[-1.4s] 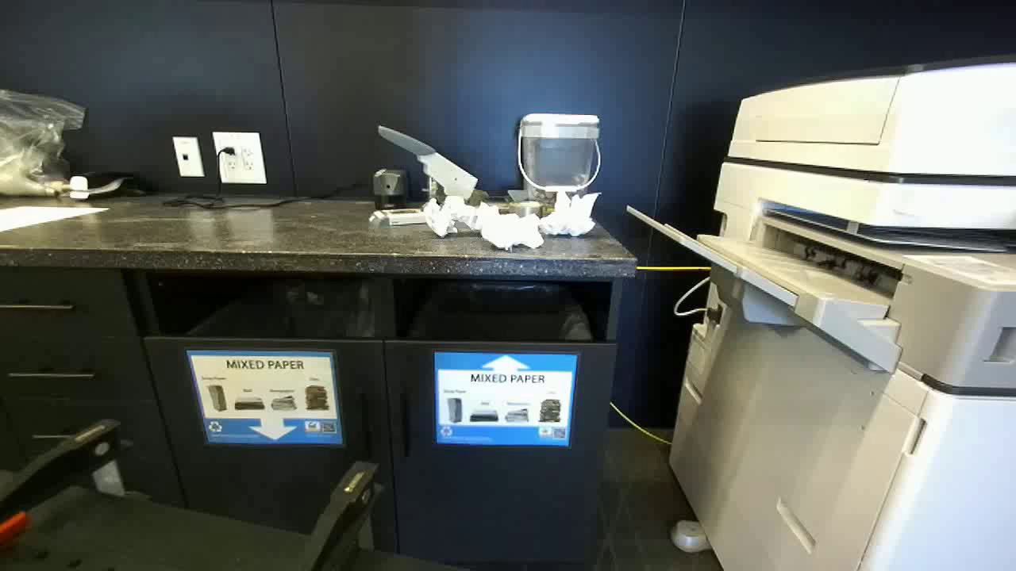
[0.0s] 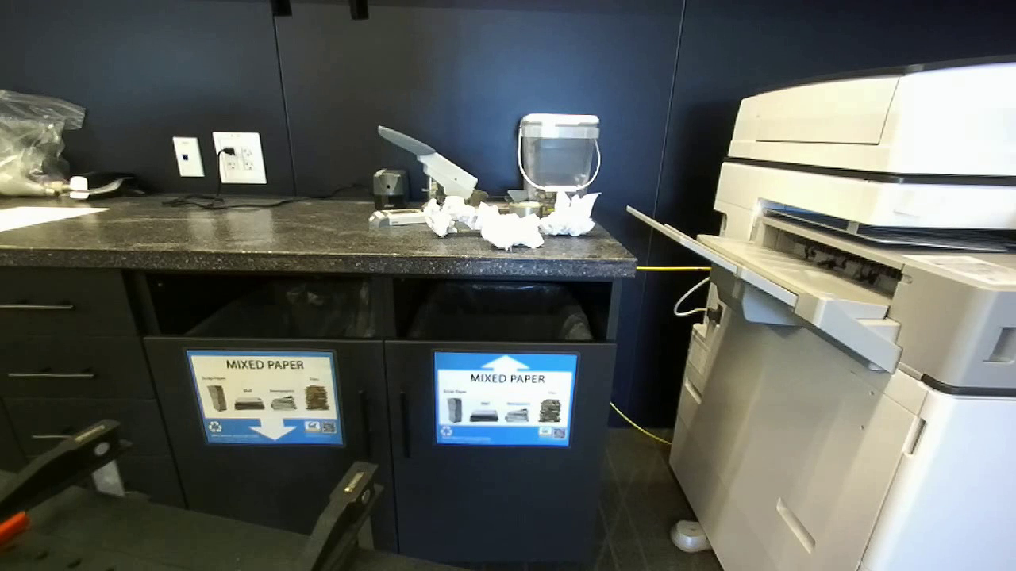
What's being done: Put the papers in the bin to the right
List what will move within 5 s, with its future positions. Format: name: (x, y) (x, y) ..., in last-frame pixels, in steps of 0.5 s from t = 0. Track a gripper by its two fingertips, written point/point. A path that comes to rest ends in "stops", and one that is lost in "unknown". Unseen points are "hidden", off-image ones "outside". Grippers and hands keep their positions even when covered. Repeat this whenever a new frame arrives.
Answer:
gripper: (364, 17)/(291, 16) (407, 102)/(347, 104) (471, 141)/(418, 146) (510, 175)/(463, 175) (534, 205)/(489, 204) (539, 215)/(495, 216) (538, 218)/(493, 219) (538, 231)/(493, 232) (540, 240)/(495, 241) (540, 240)/(496, 240) (530, 244)/(507, 245)

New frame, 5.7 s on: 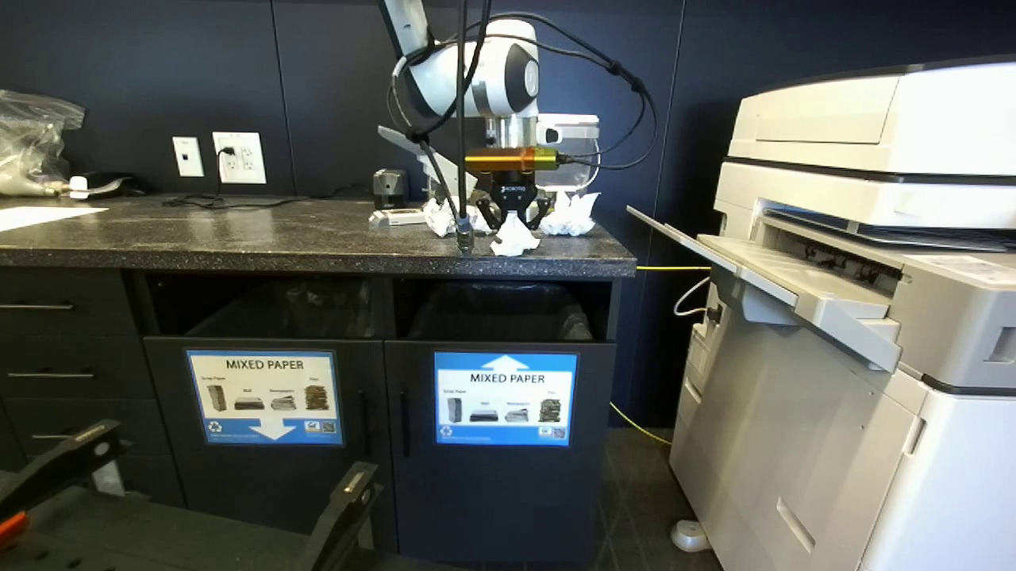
crumpled white paper ball: (514, 236) (511, 242) (486, 274) (455, 306) (428, 326) (422, 346) (430, 358) hidden hidden hidden hidden
gripper: (522, 250)/(513, 250) (519, 256)/(509, 256) (502, 282)/(492, 281) (461, 323)/(451, 322) (430, 336)/(420, 334) (429, 350)/(418, 349) (440, 358)/(429, 358) (457, 345)/(447, 344) (475, 321)/(466, 319) stops

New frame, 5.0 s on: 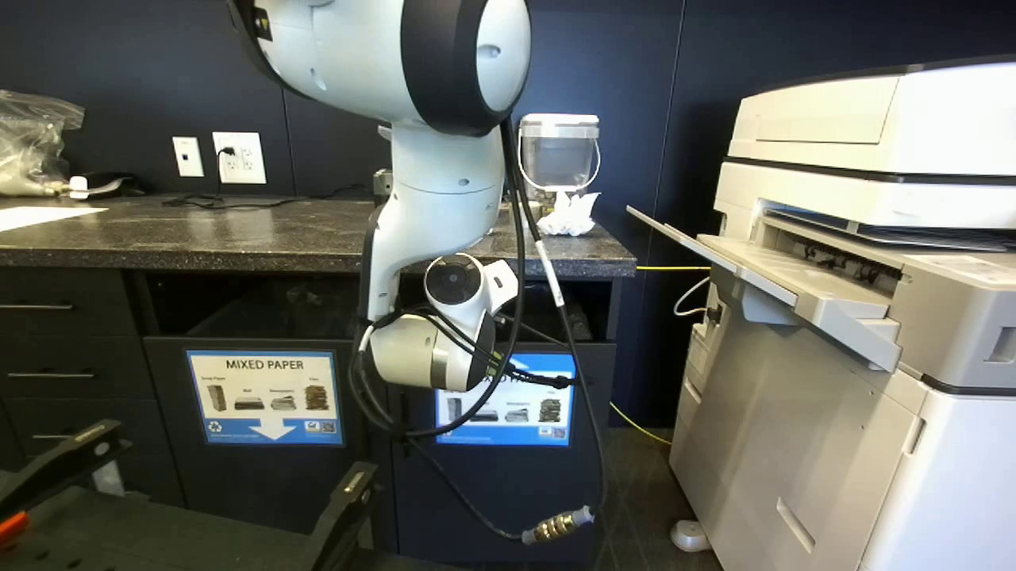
gripper: (480, 321)/(471, 318) (478, 311)/(470, 309) (479, 311)/(469, 308) (489, 314)/(457, 305) (493, 321)/(454, 313) (499, 316)/(459, 313) (506, 325)/(464, 324) (504, 310)/(459, 311) (489, 267)/(439, 268) (454, 207)/(403, 203) (436, 216)/(391, 209)

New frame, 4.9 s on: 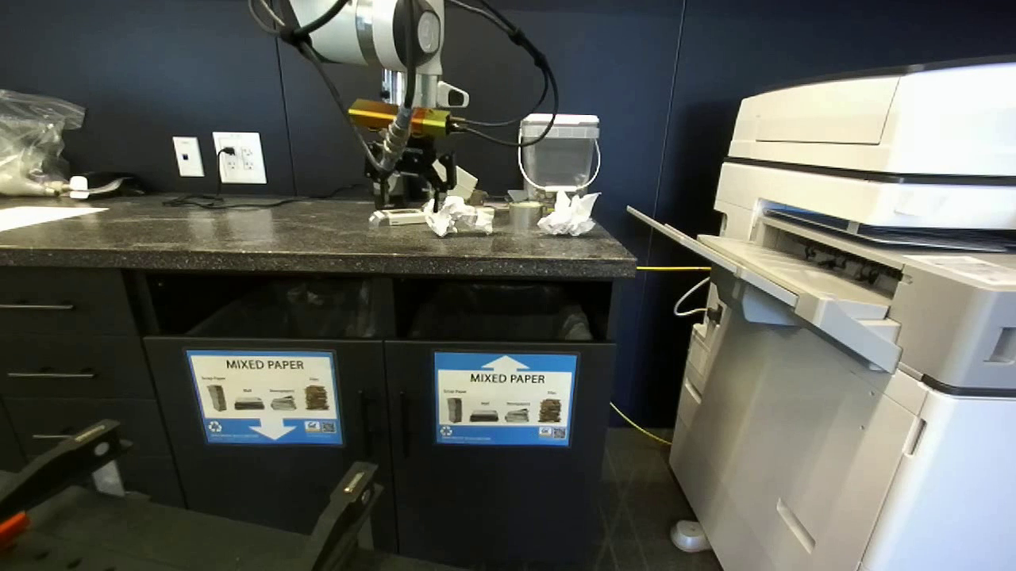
crumpled white paper ball: (456, 217) (456, 217) (456, 217) (456, 217) (456, 217) (455, 217) (452, 217) (448, 217) (445, 219) (441, 221) (434, 217)
gripper: (437, 210)/(389, 204) (442, 219)/(402, 212) (457, 206)/(423, 197) (467, 216)/(440, 206) (468, 223)/(445, 210) (474, 228)/(452, 216) (475, 225)/(453, 214) (470, 226)/(457, 219) (466, 225)/(462, 223) (465, 229)/(460, 228) (461, 223)/(454, 223)

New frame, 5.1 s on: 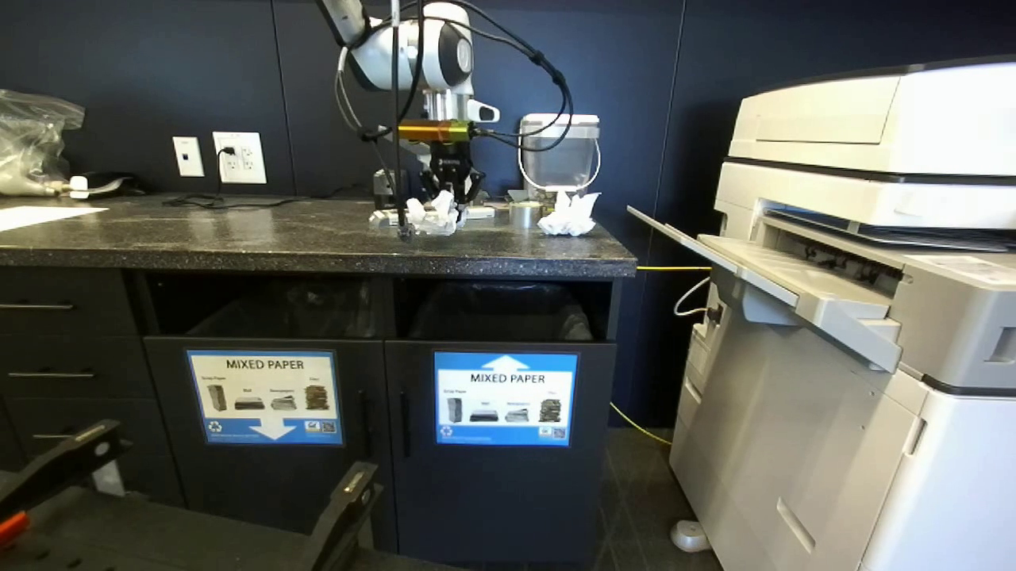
crumpled white paper ball: (433, 216) (429, 211) (438, 241) (444, 279) (450, 313) (458, 321) (465, 330) (468, 341) hidden hidden hidden
gripper: (460, 221)/(453, 221) (455, 217)/(446, 217) (460, 249)/(450, 249) (470, 288)/(459, 288) (467, 309)/(456, 309) (475, 310)/(466, 310) (478, 314)/(469, 313) (488, 326)/(479, 324) (504, 314)/(496, 312) (511, 301)/(503, 298) (511, 309)/(504, 305)

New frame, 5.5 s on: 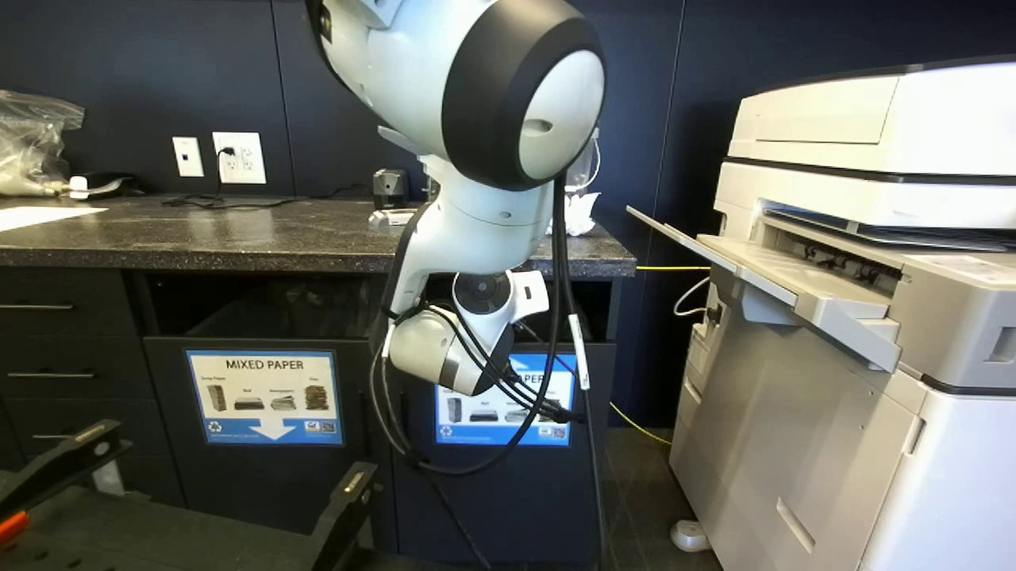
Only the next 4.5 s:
gripper: (501, 314)/(494, 311) (487, 308)/(481, 304) (488, 311)/(474, 302) (498, 315)/(464, 296) (489, 332)/(449, 323) (473, 334)/(430, 339) (474, 329)/(428, 340) (488, 319)/(435, 330) (508, 293)/(444, 305) (473, 180)/(405, 186)

